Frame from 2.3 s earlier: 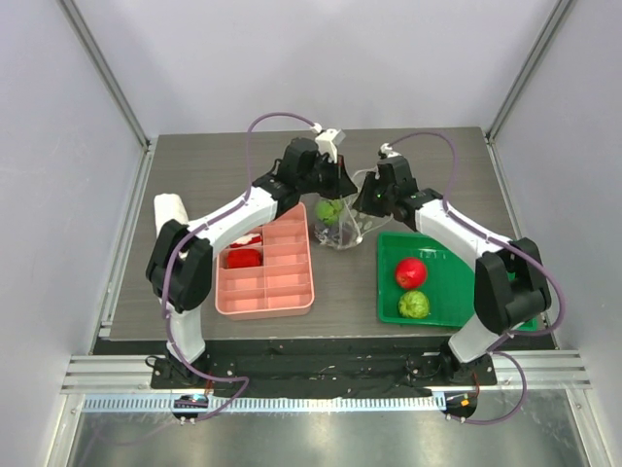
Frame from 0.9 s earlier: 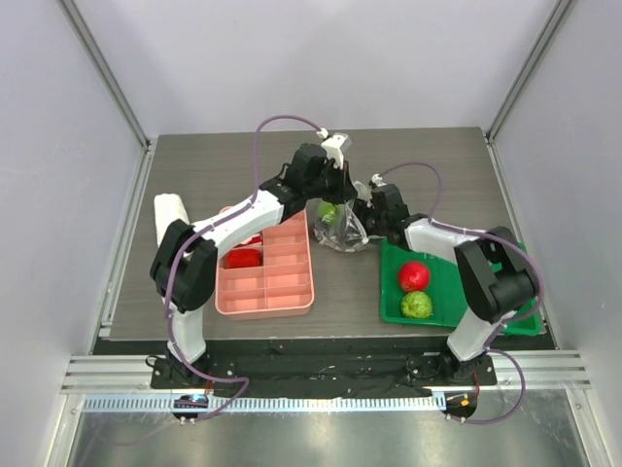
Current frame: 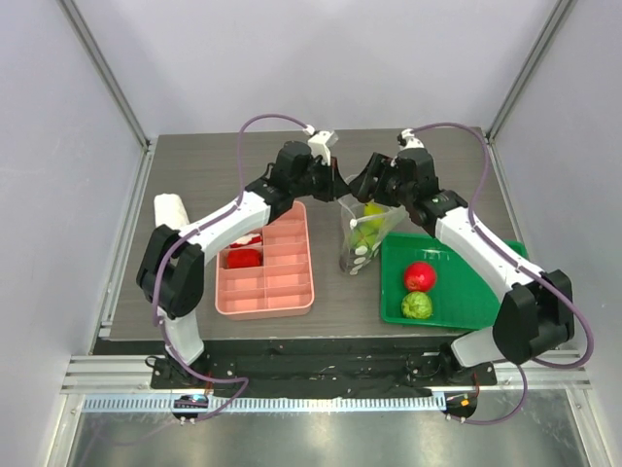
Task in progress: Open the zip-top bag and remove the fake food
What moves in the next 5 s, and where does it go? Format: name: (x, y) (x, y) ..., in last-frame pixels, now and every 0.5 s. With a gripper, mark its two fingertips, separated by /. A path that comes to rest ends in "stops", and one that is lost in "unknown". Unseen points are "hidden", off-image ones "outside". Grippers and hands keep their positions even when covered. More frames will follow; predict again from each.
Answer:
clear zip-top bag: (368, 226) (367, 214) (364, 206) (362, 204) (361, 205) (358, 208) (352, 212) (349, 214) (347, 215) (352, 210) (356, 217)
dark brown round fruit: hidden (400, 188) (432, 233) (447, 267) (469, 269) hidden hidden hidden hidden hidden hidden
green striped toy watermelon: (363, 236) (361, 232) (356, 225) (351, 222) (351, 222) (350, 222) (347, 224) (340, 225) (337, 226) (348, 226) (352, 229)
yellow-green pear: (373, 216) (371, 213) (365, 207) (361, 202) (361, 203) (361, 204) (355, 208) (348, 216) (345, 219) (357, 207) (362, 215)
small dark purple fruit: (350, 263) (345, 257) (339, 248) (335, 242) (335, 242) (335, 243) (334, 244) (335, 244) (336, 246) (340, 250) (345, 252)
robot's left gripper: (351, 190)/(351, 190) (350, 179)/(350, 179) (353, 172)/(353, 172) (354, 175)/(354, 175) (354, 175)/(355, 175) (355, 176)/(355, 176) (349, 176)/(349, 176) (334, 181)/(334, 181) (328, 187)/(328, 187) (327, 188)/(327, 188) (333, 190)/(333, 190)
robot's right gripper: (352, 185)/(373, 191) (394, 163)/(419, 171) (434, 263)/(456, 279) (426, 238)/(458, 256) (381, 173)/(387, 175) (359, 196)/(360, 196) (343, 211)/(362, 217) (329, 205)/(351, 211) (330, 210)/(350, 215) (351, 182)/(352, 182) (353, 193)/(360, 194)

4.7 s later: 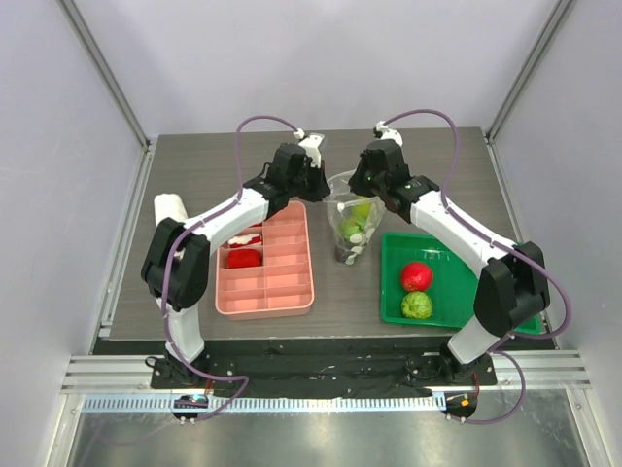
clear zip-top bag: (354, 214) (358, 220) (358, 219) (361, 213) (362, 212) (360, 214) (361, 211) (360, 209) (357, 206) (355, 201) (351, 190)
green striped toy watermelon: (351, 229) (353, 230) (356, 227) (363, 223) (367, 223) (367, 226) (366, 224) (365, 221) (361, 217) (353, 209) (343, 190)
yellow-green pear: (361, 210) (362, 219) (364, 220) (363, 214) (365, 214) (369, 220) (364, 217) hidden hidden hidden (352, 197)
small dark purple fruit: (344, 253) (345, 252) (348, 248) (354, 242) (358, 242) (357, 249) (360, 246) (361, 243) (360, 239) (359, 233) (360, 219)
robot's right gripper: (351, 182)/(353, 182) (352, 198)/(368, 201) (357, 203)/(374, 204) (362, 195)/(369, 195) (364, 182)/(365, 182) (361, 201)/(368, 201) (353, 198)/(370, 197) (353, 196)/(372, 195) (351, 195)/(374, 194) (345, 192)/(366, 190) (331, 184)/(355, 181)

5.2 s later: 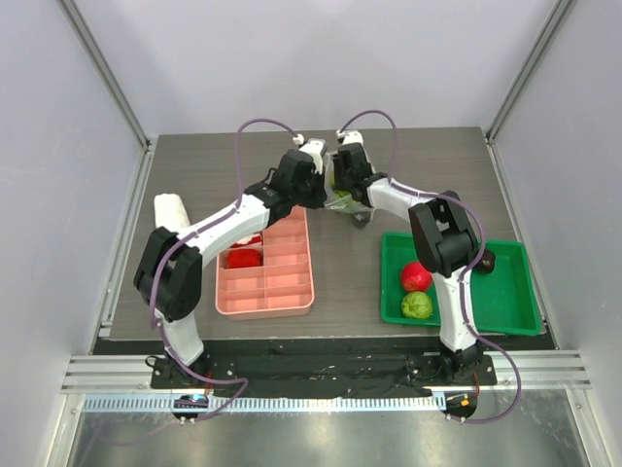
clear zip-top bag: (350, 187) (353, 190) (356, 193) (356, 196) (356, 197) (359, 203) (368, 200) (361, 185) (360, 175) (356, 170) (361, 178)
green striped toy watermelon: (342, 184) (355, 189) (367, 203) (362, 208) (361, 208) (357, 203) (351, 186) (347, 170) (345, 160) (338, 162) (345, 195)
yellow-green pear: (352, 197) (364, 200) (372, 202) (368, 208) (367, 208) hidden (382, 202) (364, 190) (356, 179) (347, 177) hidden
small dark purple fruit: (361, 216) (364, 222) (364, 226) (364, 226) (363, 227) (366, 232) (386, 223) (373, 209) (366, 201) hidden (382, 206)
robot's left gripper: (326, 197)/(326, 197) (323, 195)/(324, 195) (325, 195)/(325, 196) (325, 196)/(325, 196) (325, 196)/(325, 196) (325, 195)/(326, 195) (332, 193)/(332, 193) (344, 197)/(345, 197) (347, 192)/(347, 192) (340, 194)/(340, 194) (323, 190)/(324, 190)
robot's right gripper: (340, 179)/(349, 178) (345, 182)/(356, 181) (346, 193)/(370, 190) (347, 201)/(374, 197) (346, 200)/(374, 197) (344, 187)/(373, 185) (343, 174)/(371, 178) (338, 154)/(361, 167) (341, 142)/(357, 162) (334, 146)/(349, 166) (338, 185)/(361, 193)

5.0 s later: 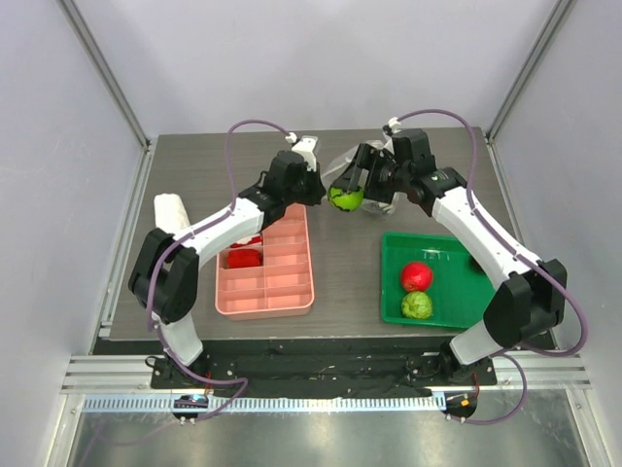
clear zip-top bag: (362, 178) (357, 188) (349, 179) (352, 185) (355, 190) (357, 196) (362, 195) (362, 196) stops
green striped toy watermelon: (345, 196) (337, 212) (366, 220) (419, 254) (444, 264) (454, 261) (456, 261) (455, 261) hidden (459, 257) (461, 258)
yellow-green pear: hidden hidden hidden (343, 202) (346, 204) (352, 206) (351, 209) (352, 212) (352, 212) hidden (351, 199)
small dark purple fruit: (382, 206) hidden (354, 221) (349, 224) (350, 226) (355, 228) (358, 231) stops
robot's left gripper: (323, 190)/(324, 190) (322, 187)/(322, 188) (311, 182)/(312, 182) (319, 181)/(320, 181) (326, 183)/(326, 183) (335, 188)/(335, 188) (340, 192)/(340, 192) (340, 195)/(340, 195) (340, 200)/(340, 201) stops
robot's right gripper: (338, 185)/(361, 193) (324, 201)/(336, 210) (382, 195)/(410, 204) (433, 256)/(460, 273) (405, 197)/(439, 206) (349, 183)/(350, 183) (347, 176)/(349, 176) (343, 193)/(361, 193) (346, 221)/(367, 220) (342, 214)/(365, 212) (334, 200)/(362, 197)

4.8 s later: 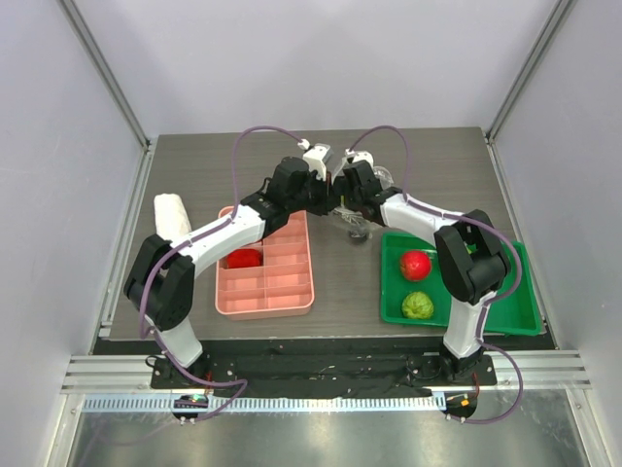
clear zip-top bag: (362, 202) (358, 198) (358, 195) (361, 198) (360, 196) (354, 191) (353, 189) (353, 190) (357, 194) (356, 195) (353, 203)
red apple: (415, 266) (414, 266) (414, 265) (414, 265) (414, 265) (414, 264) (412, 262) (405, 255) (407, 256) stops
yellow-green pear: (351, 199) hidden hidden (343, 184) (348, 187) (404, 237) (427, 270) (430, 270) (426, 277) (427, 282) (428, 282)
small dark purple fruit: (358, 233) (362, 229) (364, 228) (372, 229) (374, 228) (371, 226) (364, 224) (363, 225) (363, 225) (358, 228) (352, 235)
robot's left gripper: (340, 202)/(340, 202) (340, 204)/(340, 204) (335, 202)/(336, 202) (337, 204)/(337, 204) (334, 203)/(334, 203) (326, 201)/(326, 201) (325, 196)/(326, 196) (329, 198)/(329, 198) (334, 202)/(334, 202) stops
robot's right gripper: (337, 206)/(364, 204) (333, 199)/(358, 194) (340, 199)/(358, 196) (340, 177)/(360, 177) (341, 177)/(358, 183) (405, 231)/(426, 238) (432, 261)/(452, 275) (406, 241)/(437, 257) (345, 189)/(350, 190) (344, 186)/(348, 186) (347, 205)/(359, 203)

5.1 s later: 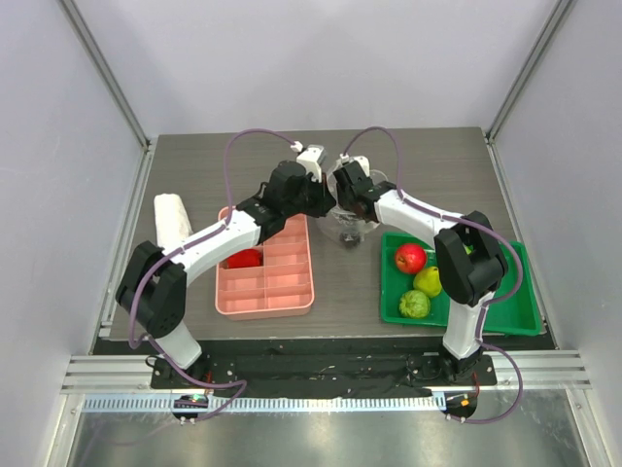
clear zip-top bag: (352, 206) (350, 216) (361, 211) (368, 197) (370, 197) (370, 202) (367, 203) (371, 181) (367, 197) (366, 203) (367, 211)
small dark purple fruit: (350, 237) (347, 248) (352, 247) (358, 229) (362, 225) (364, 226) (362, 225) hidden hidden hidden hidden
robot's left gripper: (335, 201)/(335, 201) (335, 204)/(335, 204) (321, 204)/(343, 209) (342, 220)/(343, 220) (355, 222)/(356, 222) (354, 228)/(355, 228) (349, 235)/(350, 235) (340, 204)/(354, 206) (346, 184)/(360, 184) (344, 186)/(362, 186) (354, 190)/(354, 190)
robot's right gripper: (347, 215)/(363, 213) (342, 236)/(361, 233) (353, 226)/(371, 225) (357, 205)/(368, 207) (356, 216)/(370, 219) (354, 222)/(373, 225) (352, 227)/(369, 229) (357, 194)/(374, 194) (353, 212)/(370, 210) (355, 215)/(373, 212) (356, 221)/(373, 218)

